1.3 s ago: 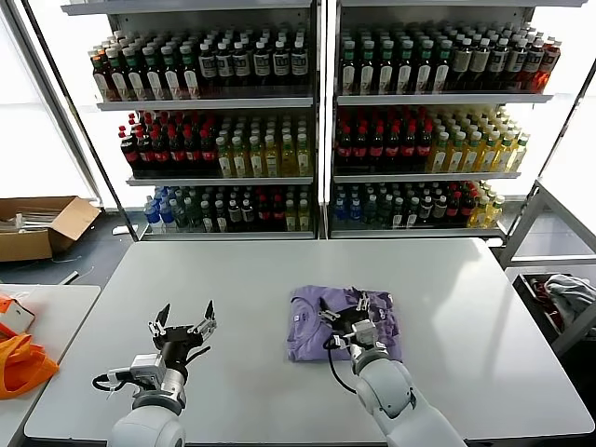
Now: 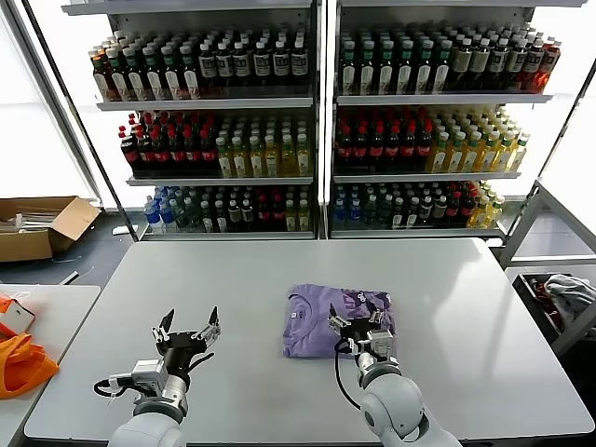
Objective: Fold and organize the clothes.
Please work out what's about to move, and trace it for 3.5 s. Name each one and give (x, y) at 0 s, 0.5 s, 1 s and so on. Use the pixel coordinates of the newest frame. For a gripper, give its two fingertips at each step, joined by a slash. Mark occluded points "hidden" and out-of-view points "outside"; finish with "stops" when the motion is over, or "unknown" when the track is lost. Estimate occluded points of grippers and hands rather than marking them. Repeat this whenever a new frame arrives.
robot's left gripper: (175, 309)/(216, 306) (177, 311)/(217, 309) (177, 312)/(218, 309) (180, 314)/(220, 312) (171, 310)/(212, 307) (174, 304)/(215, 299) (177, 299)/(218, 294) (180, 299)/(221, 295)
robot's right gripper: (364, 302)/(330, 306) (373, 312)/(338, 313) (374, 321)/(340, 319) (361, 314)/(325, 315) (364, 316)/(328, 318) (405, 303)/(368, 305) (448, 303)/(409, 304) (455, 300)/(415, 302)

